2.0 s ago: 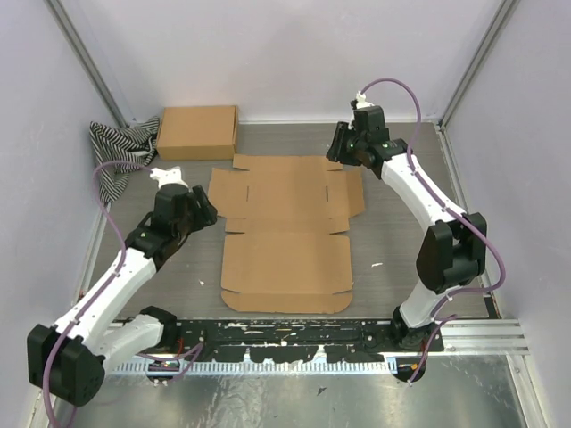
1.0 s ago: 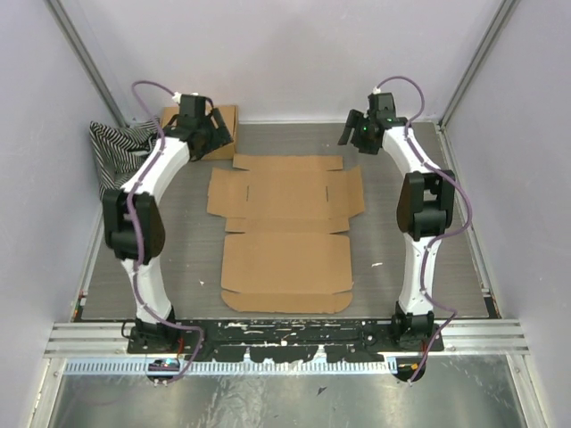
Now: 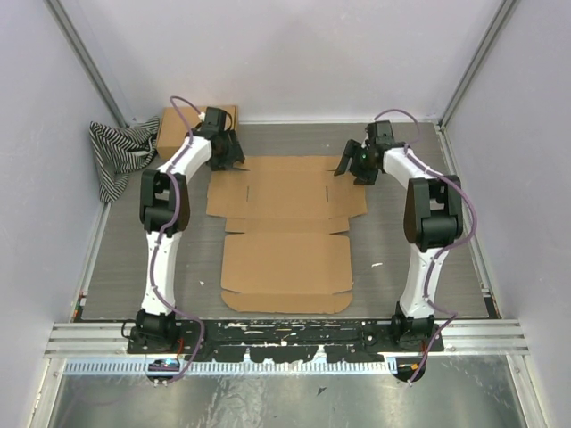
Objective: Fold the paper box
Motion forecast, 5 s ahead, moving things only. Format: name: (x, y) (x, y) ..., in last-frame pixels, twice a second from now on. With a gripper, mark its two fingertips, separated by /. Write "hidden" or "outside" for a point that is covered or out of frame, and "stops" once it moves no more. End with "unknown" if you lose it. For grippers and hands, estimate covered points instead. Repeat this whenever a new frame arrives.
foldable cardboard box: (286, 231) (286, 231) (289, 233) (294, 237) (301, 252) (300, 252) (295, 252) stops
robot's left gripper: (225, 168)/(242, 161) (233, 165)/(247, 159) (240, 166)/(249, 163) (250, 166)/(250, 166) (252, 179)/(252, 179) (253, 175)/(253, 175) (251, 176)/(251, 176) (251, 178)/(255, 178) (254, 176)/(259, 175) (262, 177)/(267, 175) (263, 180)/(269, 179)
robot's right gripper: (336, 174)/(354, 182) (335, 175)/(352, 182) (334, 178)/(351, 185) (334, 174)/(350, 180) (334, 165)/(351, 170) (340, 180)/(356, 184) (340, 181)/(347, 182) (328, 173)/(337, 175) (319, 174)/(329, 176) (315, 175)/(325, 177) (312, 175)/(322, 177)

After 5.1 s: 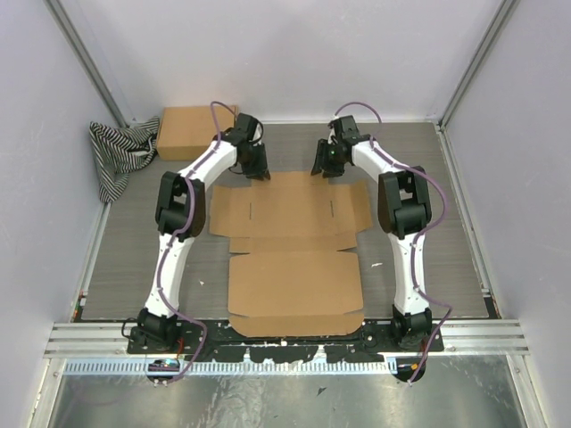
robot's left gripper: (263, 178)/(268, 177) (229, 171)/(238, 168) (226, 231)/(237, 225) (226, 234)/(237, 228) (229, 248)/(240, 243) (231, 251)/(242, 247) (245, 239)/(256, 236) (262, 245)/(273, 242) (258, 230)/(271, 228) (228, 156)/(240, 153) (238, 175)/(248, 174)
robot's right gripper: (312, 174)/(322, 176) (332, 161)/(348, 164) (347, 234)/(364, 239) (341, 234)/(356, 239) (339, 236)/(354, 240) (335, 237)/(350, 241) (326, 234)/(341, 237) (318, 238)/(332, 240) (319, 228)/(335, 230) (337, 181)/(355, 184) (340, 191)/(358, 194)

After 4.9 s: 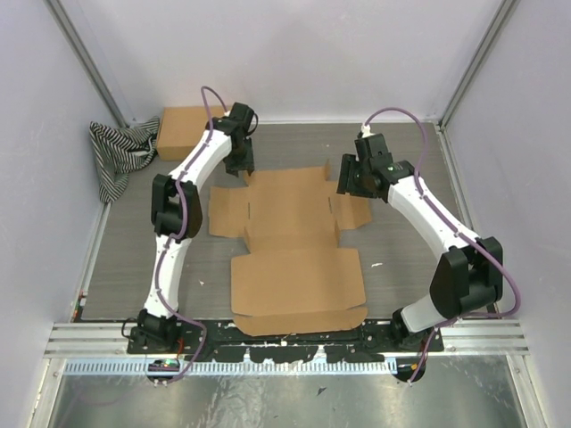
foldable cardboard box: (294, 251) (294, 251) (288, 244) (289, 241) (287, 239) (287, 235) (287, 226) (285, 227) stops
robot's left gripper: (238, 175)/(248, 173) (244, 173)/(244, 173) (238, 163)/(238, 163) (243, 160)/(243, 160) (246, 164)/(246, 164) (239, 161)/(244, 163) (217, 132)/(234, 133) (221, 167)/(233, 169) (222, 172)/(233, 173) (231, 166)/(239, 167) (235, 169)/(235, 169)
robot's right gripper: (340, 190)/(357, 192) (340, 195)/(358, 197) (338, 178)/(356, 181) (339, 164)/(357, 166) (342, 172)/(355, 173) (347, 171)/(347, 171) (338, 161)/(339, 161) (333, 164)/(334, 164) (336, 167)/(336, 167) (335, 168)/(335, 168) (328, 167)/(340, 166)

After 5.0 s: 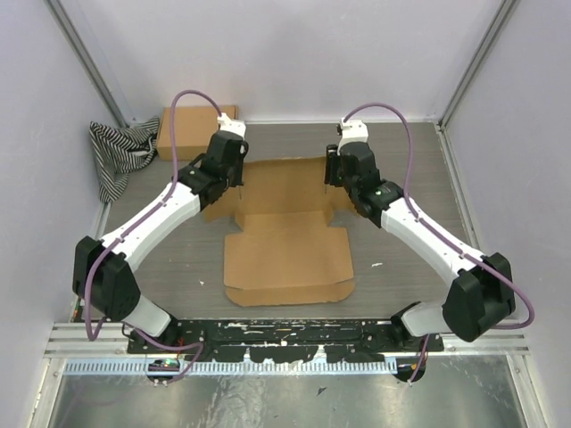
foldable cardboard box: (286, 232) (284, 236) (274, 227) (275, 223) (276, 222) (275, 222) (275, 222) (278, 222) (278, 222) (283, 223) (300, 228)
robot's left gripper: (234, 172)/(234, 172) (227, 187)/(227, 187) (230, 169)/(230, 169) (234, 169)/(234, 169) (235, 170)/(235, 170) (236, 171)/(236, 171) (236, 171)/(236, 171) (236, 172)/(236, 172) (233, 173)/(233, 173) (202, 167)/(219, 165) (182, 161)/(193, 156)
robot's right gripper: (327, 166)/(340, 165) (376, 153)/(393, 156) (376, 172)/(387, 174) (353, 199)/(362, 199) (339, 189)/(347, 187) (329, 192)/(339, 188) (313, 192)/(330, 183) (315, 184)/(323, 181) (324, 180)/(324, 180) (330, 181)/(331, 181) (344, 184)/(345, 183)

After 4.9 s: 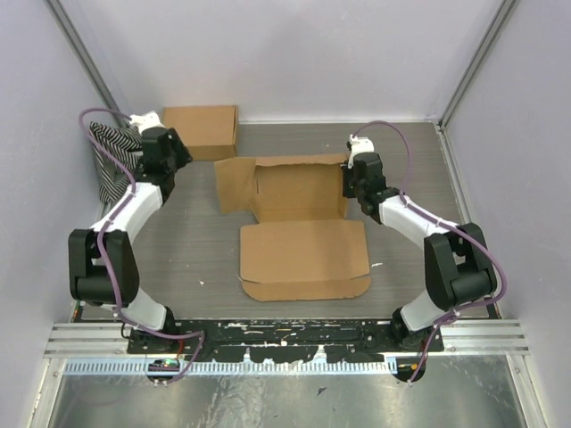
foldable cardboard box: (300, 227) (303, 233) (303, 233) (304, 233) (302, 233) (292, 233) (289, 236) (289, 241) (288, 242) (290, 238) (290, 237)
robot's left gripper: (175, 154)/(187, 149) (213, 182)/(222, 179) (230, 199)/(236, 196) (238, 191)/(244, 190) (249, 187)/(258, 187) (244, 185)/(254, 185) (243, 184)/(243, 184) (241, 189)/(242, 189) (241, 190)/(243, 191) (218, 183)/(234, 185) (201, 210)/(219, 209)
robot's right gripper: (345, 183)/(345, 183) (342, 185)/(343, 185) (341, 183)/(341, 182) (340, 182)/(341, 182) (339, 183)/(340, 183) (333, 186)/(334, 186) (334, 193)/(335, 193) (331, 195)/(337, 196) (330, 199)/(331, 199) (329, 180)/(344, 180) (297, 164)/(309, 157)

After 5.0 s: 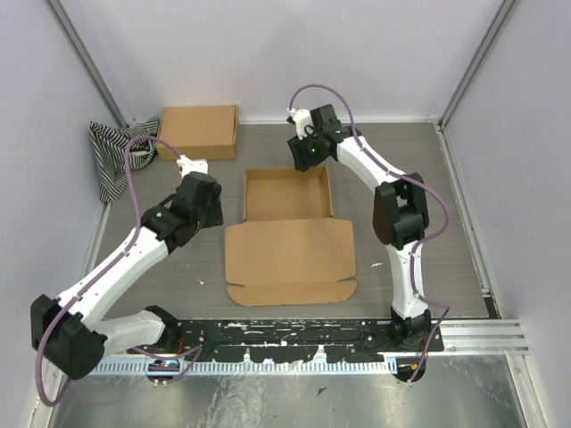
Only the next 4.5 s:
foldable cardboard box: (290, 237) (290, 237) (289, 231) (280, 213) (258, 225) (244, 239) (248, 232) (260, 215) (286, 219) (290, 225)
robot's left gripper: (200, 213)/(218, 211) (195, 223)/(213, 221) (197, 225)/(214, 223) (210, 222)/(226, 220) (210, 226)/(226, 224) (200, 233)/(217, 230) (195, 237)/(212, 233) (201, 237)/(218, 233) (210, 205)/(229, 200) (221, 204)/(238, 199)
robot's right gripper: (296, 168)/(307, 160) (281, 172)/(290, 161) (289, 173)/(292, 170) (361, 210)/(364, 210) (288, 244)/(309, 239) (295, 209)/(314, 201) (275, 205)/(289, 195) (290, 208)/(292, 207) (336, 239)/(337, 239) (324, 230)/(349, 231)

